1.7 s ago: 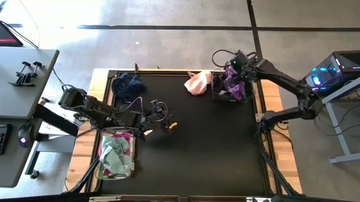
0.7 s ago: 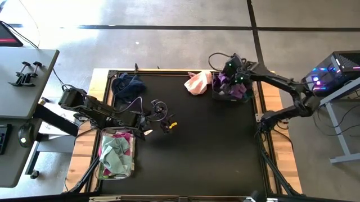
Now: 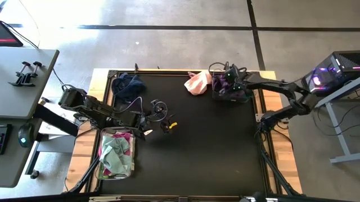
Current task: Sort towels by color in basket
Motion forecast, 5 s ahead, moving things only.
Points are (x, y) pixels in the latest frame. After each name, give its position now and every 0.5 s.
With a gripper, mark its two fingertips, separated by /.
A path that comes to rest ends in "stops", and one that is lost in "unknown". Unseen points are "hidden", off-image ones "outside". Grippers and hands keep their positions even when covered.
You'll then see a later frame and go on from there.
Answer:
left gripper: (175, 114)/(173, 113) (175, 114)/(173, 113) (175, 114)/(173, 113) (175, 114)/(173, 113) (175, 114)/(173, 113) (175, 114)/(173, 113) (175, 114)/(173, 113) (177, 111)/(175, 109) (186, 100)/(182, 93) (195, 89)/(190, 77) (191, 94)/(185, 81)
right gripper: (222, 95)/(218, 91) (221, 93)/(218, 89) (221, 92)/(217, 86) (222, 91)/(218, 87) (223, 91)/(220, 88) (225, 89)/(222, 86) (221, 86)/(219, 81) (203, 102)/(202, 93) (203, 115)/(204, 106) (204, 127)/(206, 119) (205, 123)/(207, 115)

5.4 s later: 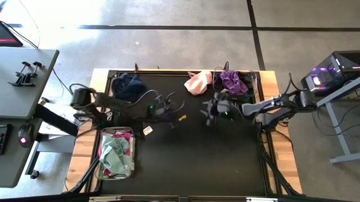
peach towel: (198, 82) (199, 80) (192, 94) (180, 118) (178, 124) (179, 125) (179, 125) (178, 125) (177, 125) (172, 131) (153, 137)
left gripper: (179, 113)/(174, 101) (172, 117)/(167, 104) (171, 120)/(167, 109) (176, 124)/(171, 114) (182, 126)/(179, 117) (184, 125)/(181, 117) (182, 127)/(180, 119) (179, 127)/(178, 122) (176, 128)/(175, 126) (170, 134)/(169, 131) (146, 142)/(145, 140)
right gripper: (200, 111)/(202, 103) (193, 95)/(194, 90) (188, 100)/(188, 97) (184, 119)/(184, 117) (184, 122)/(184, 120) (186, 120)/(185, 118) (184, 122)/(183, 120) (184, 131)/(182, 125) (184, 139)/(183, 130) (184, 139)/(184, 131) (184, 140)/(185, 132)

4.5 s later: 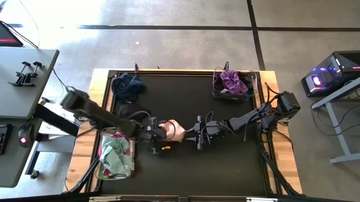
peach towel: (172, 131) (153, 137) (134, 143) (128, 144) (124, 143) (116, 150) (115, 151) (112, 156) (113, 157) (116, 155) (116, 154)
left gripper: (170, 134)/(169, 131) (146, 142)/(145, 140) (122, 151)/(121, 150) (115, 158)/(113, 157) (112, 164)/(110, 164) (116, 166)/(109, 167) (120, 160)/(127, 154) (121, 164)/(128, 159) (121, 159)/(124, 157) (117, 163)/(120, 161) (118, 162)/(121, 161)

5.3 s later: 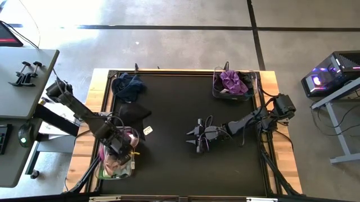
black towel with white tag: (133, 118) (133, 118) (133, 118) (133, 118) (133, 118) (133, 118) (133, 118) (133, 118) (141, 122) (151, 128) (186, 140)
left gripper: (119, 162)/(122, 160) (119, 159)/(124, 156) (120, 157)/(126, 152) (118, 155)/(126, 150) (116, 155)/(124, 149) (118, 149)/(125, 144) (126, 136)/(131, 131) (133, 122)/(137, 119) (145, 119)/(147, 116) (157, 118)/(158, 116) (190, 131)/(190, 128)
right gripper: (186, 141)/(186, 134) (186, 141)/(186, 134) (186, 141)/(186, 134) (186, 141)/(186, 134) (186, 141)/(186, 134) (186, 141)/(186, 134) (184, 140)/(185, 133) (183, 140)/(183, 132) (184, 138)/(184, 130) (184, 136)/(185, 128) (208, 131)/(209, 122)

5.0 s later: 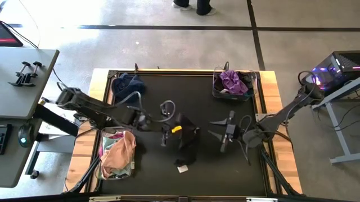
black towel with white tag: (186, 140) (188, 148) (187, 148) (192, 134) (218, 99) (236, 72) (229, 82) stops
left gripper: (190, 131)/(190, 128) (186, 144)/(187, 141) (181, 146)/(183, 137) (170, 150)/(175, 136) (166, 150)/(172, 136) (166, 149)/(171, 135) (166, 147)/(171, 135) (168, 142)/(171, 132) (170, 138)/(171, 129) stops
right gripper: (208, 131)/(209, 122) (191, 147)/(191, 137) (187, 151)/(184, 149) (193, 134)/(191, 132) (216, 102)/(215, 100) (230, 79)/(230, 76) (222, 88)/(220, 85) (222, 89)/(220, 86) (223, 90)/(219, 88) (227, 90)/(224, 87) (231, 82)/(227, 79)

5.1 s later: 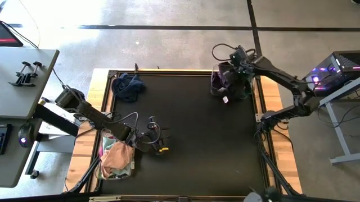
right gripper: (231, 80)/(228, 77) (226, 93)/(222, 90) (221, 97)/(218, 90) (215, 104)/(214, 96) (219, 101)/(215, 94) (224, 92)/(219, 88) (229, 86)/(225, 83) (230, 77)/(226, 74) (228, 86)/(224, 83) (229, 89)/(225, 86) (231, 85)/(228, 81)

